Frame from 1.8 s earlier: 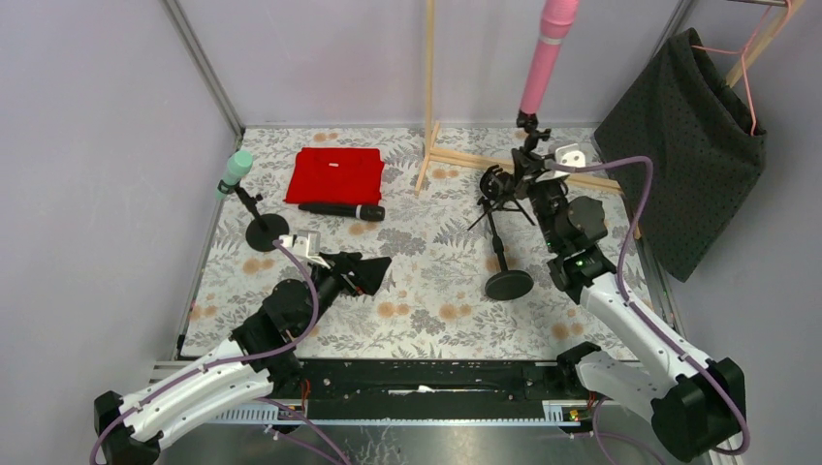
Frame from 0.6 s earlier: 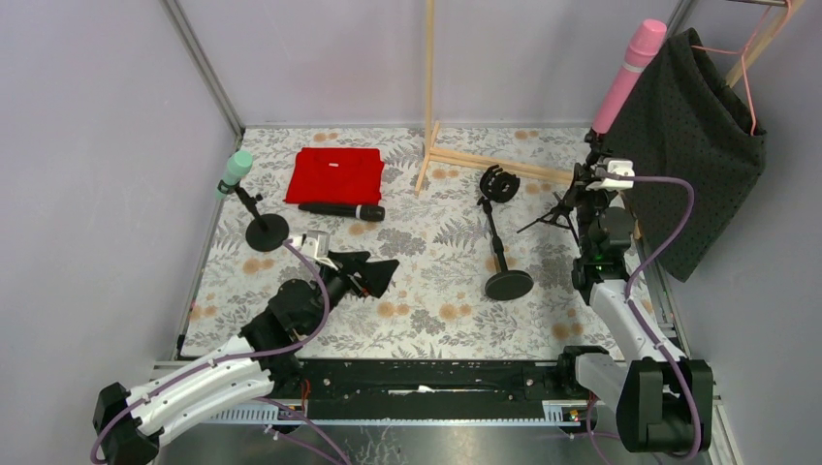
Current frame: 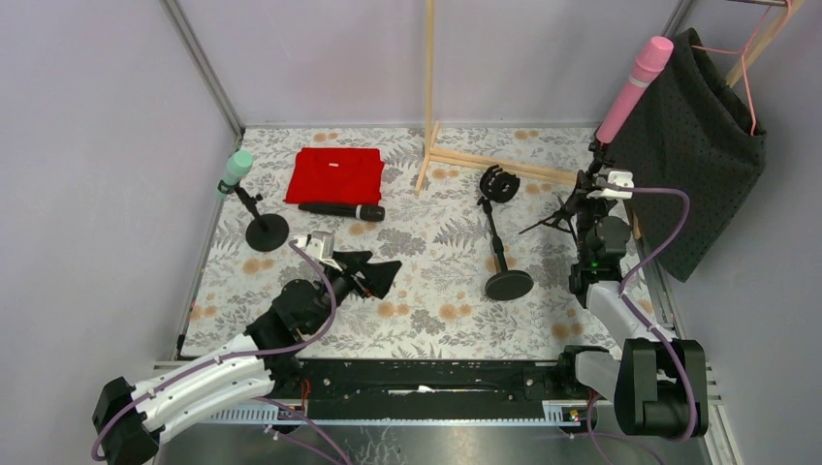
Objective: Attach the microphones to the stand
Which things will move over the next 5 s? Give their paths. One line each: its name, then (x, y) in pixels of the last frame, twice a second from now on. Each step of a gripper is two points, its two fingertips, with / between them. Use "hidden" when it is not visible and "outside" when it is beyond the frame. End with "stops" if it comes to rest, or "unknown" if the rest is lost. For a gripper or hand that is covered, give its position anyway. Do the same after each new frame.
robot's left gripper: (373, 252)/(400, 260) (374, 250)/(401, 259) (374, 251)/(401, 260) (374, 250)/(400, 259) (375, 257)/(402, 264) (370, 263)/(398, 263) (370, 269)/(402, 264) (363, 268)/(395, 260) (352, 262)/(383, 251) (348, 257)/(379, 246) (346, 258)/(377, 246)
robot's right gripper: (584, 170)/(587, 170) (582, 179)/(585, 179) (576, 182)/(588, 183) (570, 180)/(595, 181) (561, 187)/(592, 187) (564, 193)/(595, 194) (565, 204)/(595, 205) (577, 199)/(603, 206) (526, 212)/(552, 216) (458, 218)/(488, 211) (477, 210)/(503, 208)

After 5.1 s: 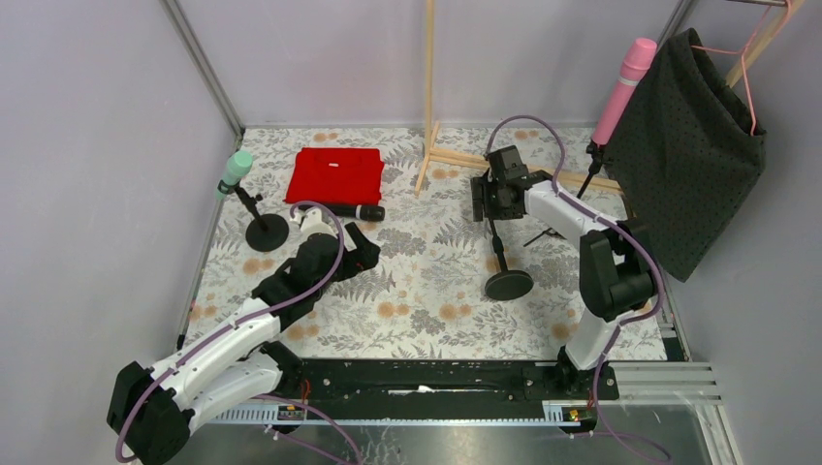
black round-base stand with shock mount: (501, 235) (501, 235) (501, 235) (498, 238) (479, 224) (467, 223) (458, 211) (456, 210) (456, 211) (449, 204) (441, 199)
robot's left gripper: (346, 259)/(377, 247) (346, 260)/(377, 248) (346, 260)/(376, 248) (344, 260)/(374, 248) (342, 260)/(372, 248) (341, 259)/(372, 247) (363, 242)/(392, 235) (381, 224)/(410, 219) (394, 189)/(424, 185) (404, 177)/(433, 176) (400, 180)/(430, 177)
robot's right gripper: (477, 219)/(501, 217) (481, 230)/(501, 229) (483, 231)/(498, 231) (488, 231)/(490, 231) (467, 200)/(469, 199) (447, 211)/(449, 210) (439, 200)/(441, 199) (436, 202)/(438, 200) (434, 206)/(436, 204) (427, 195)/(432, 190) (432, 213)/(444, 200)

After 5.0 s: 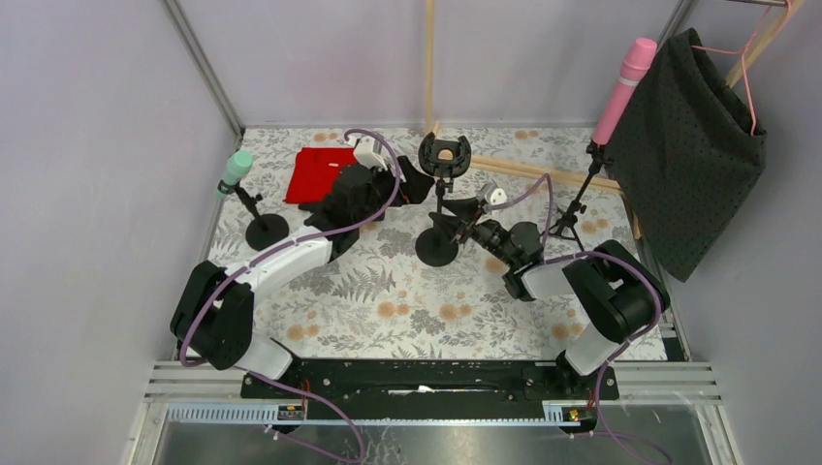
black microphone: (343, 211) (343, 211) (343, 211) (343, 211) (343, 211) (343, 214) (342, 235) (349, 225) (356, 216) (351, 199) (346, 191)
robot's left gripper: (403, 179)/(432, 177) (347, 193)/(377, 175) (331, 210)/(354, 184) (342, 228)/(355, 199) (348, 230)/(357, 204) (353, 225)/(359, 208) (348, 244)/(354, 233) (357, 233)/(363, 222) (365, 222)/(362, 209) (360, 202)/(353, 188) (356, 193)/(348, 179)
robot's right gripper: (430, 211)/(440, 200) (447, 216)/(464, 200) (464, 222)/(483, 209) (473, 231)/(493, 222) (476, 232)/(496, 224) (479, 231)/(501, 223) (486, 231)/(509, 224) (480, 253)/(500, 228) (443, 258)/(452, 219) (375, 239)/(382, 200) (343, 212)/(358, 177)

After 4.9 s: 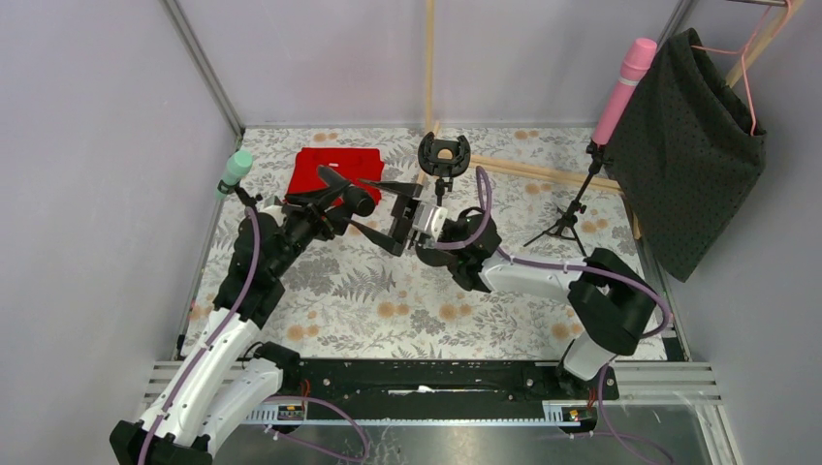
black microphone: (347, 191) (344, 188) (344, 186) (362, 172) (405, 139) (469, 87) (453, 107) (447, 116) (446, 118) (443, 123) (443, 132)
robot's left gripper: (357, 194)/(348, 180) (354, 190)/(346, 177) (353, 190)/(344, 177) (361, 199)/(335, 166) (344, 200)/(326, 167) (328, 216)/(331, 183) (324, 225)/(339, 196) (322, 233)/(341, 207) stops
robot's right gripper: (343, 216)/(357, 180) (338, 202)/(351, 178) (336, 200)/(348, 177) (345, 186)/(360, 165) (391, 145)/(413, 126) (456, 77)/(486, 68) (424, 116)/(450, 105) (434, 105)/(459, 96) (427, 108)/(451, 98) (427, 109)/(450, 100) (425, 116)/(448, 107)

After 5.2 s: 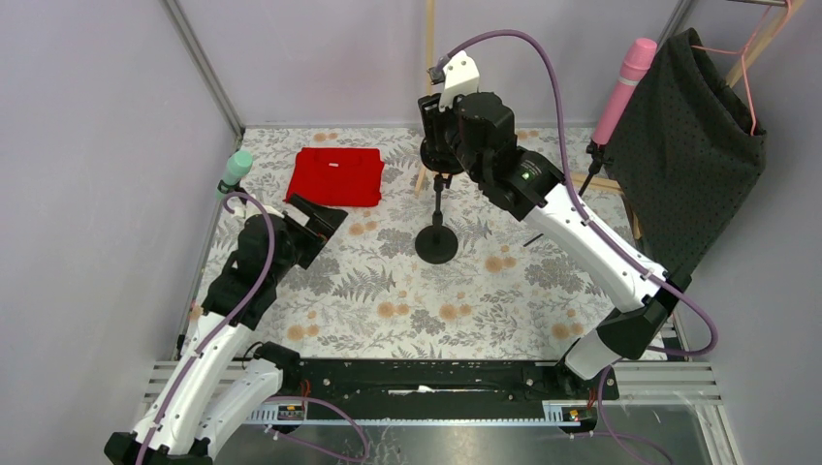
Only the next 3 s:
robot's left gripper: (325, 237)/(344, 211) (325, 238)/(344, 212) (327, 239)/(345, 213) (319, 237)/(342, 215) (279, 226)/(312, 206) (253, 231)/(293, 217) (261, 237)/(302, 230)
robot's right gripper: (427, 116)/(449, 107) (421, 120)/(448, 108) (418, 121)/(449, 106) (424, 124)/(457, 105) (482, 168)/(522, 146) (496, 231)/(534, 215) (501, 251)/(538, 240)

